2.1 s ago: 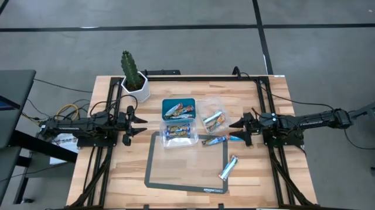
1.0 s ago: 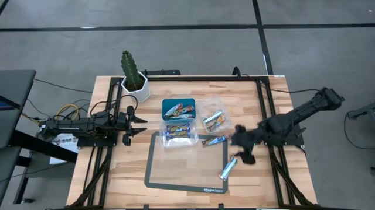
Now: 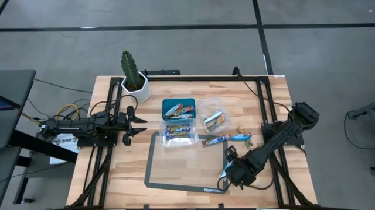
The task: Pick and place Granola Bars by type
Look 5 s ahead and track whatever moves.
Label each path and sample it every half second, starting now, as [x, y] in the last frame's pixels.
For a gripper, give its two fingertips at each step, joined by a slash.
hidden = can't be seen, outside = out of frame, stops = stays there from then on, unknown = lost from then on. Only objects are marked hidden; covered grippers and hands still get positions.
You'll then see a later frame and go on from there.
white and light blue granola bar: [229, 168] [229, 168] [228, 167] [221, 165] [214, 147] [209, 113] [212, 106] [214, 116] stops
robot's right gripper: [236, 169]/[230, 161] [234, 168]/[228, 160] [231, 165]/[229, 162] [226, 167]/[225, 165] [214, 145]/[213, 142] [212, 111]/[213, 109] [215, 108]/[215, 106] [216, 111]/[218, 105] [214, 125]/[215, 117] [219, 147]/[217, 139] [220, 145]/[218, 136]

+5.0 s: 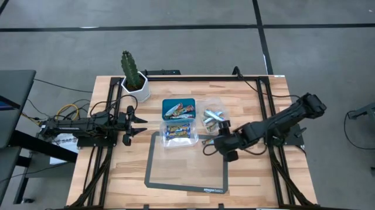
blue granola bar: [214, 141] [214, 141] [214, 141] [212, 141] [206, 136] [200, 128] [189, 130] [177, 136] [177, 137] [176, 141] [176, 141]
robot's right gripper: [220, 145]/[218, 136] [218, 145]/[216, 137] [217, 143]/[215, 137] [215, 141]/[215, 140] [204, 139]/[204, 137] [199, 129]/[199, 127] [185, 124]/[185, 123] [179, 128]/[178, 126] [183, 129]/[182, 127] [181, 133]/[181, 131] [182, 136]/[181, 128]

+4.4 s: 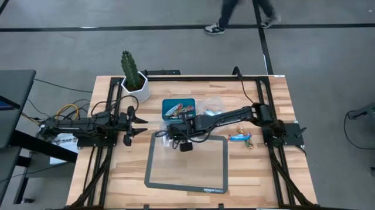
light blue and red granola bar: [239, 138] [239, 138] [239, 138] [239, 138] [239, 138] [239, 138] [239, 138] [239, 138] [237, 138] [226, 137] [209, 131]
robot's right gripper: [180, 133]/[180, 131] [181, 136]/[180, 129] [194, 135]/[194, 127] [216, 133]/[216, 124] [230, 136]/[232, 128] [237, 138]/[239, 130] [239, 141]/[240, 133] [238, 141]/[239, 133] [236, 138]/[237, 136] [224, 142]/[225, 140] [200, 135]/[200, 133]

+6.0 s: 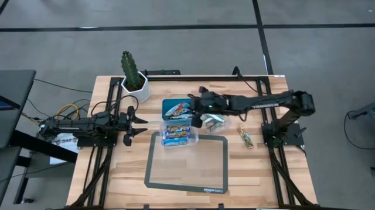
light blue and red granola bar: [187, 106] [179, 108] [175, 108] stops
tan and green granola bar: [246, 137] [246, 137] [246, 137] [246, 137] [246, 137] [246, 137] [246, 137] [246, 137] [246, 137] [244, 137] [231, 138]
robot's right gripper: [186, 107]/[187, 105] [178, 107]/[178, 105] [178, 105]/[177, 102] [179, 108]/[179, 101] [205, 118]/[206, 110] [222, 131]/[227, 124] [236, 130]/[242, 125] [241, 139]/[248, 135] [243, 140]/[250, 137] [243, 140]/[246, 138] [227, 141]/[228, 141]

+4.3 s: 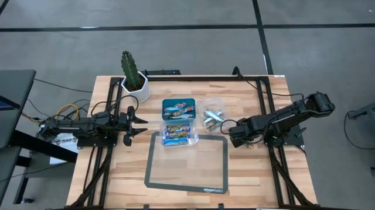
tan and green granola bar: [246, 137] [242, 136] [216, 141] [215, 127] [213, 112] [210, 112] [206, 114] stops
robot's right gripper: [242, 140]/[248, 137] [240, 139]/[241, 139] [214, 144]/[214, 143] [204, 132]/[204, 130] [209, 114]/[209, 113] [217, 115]/[218, 113] [213, 117]/[217, 113] [216, 121]/[219, 114] [225, 131]/[225, 123] [230, 136]/[228, 128] [231, 135]/[230, 127]

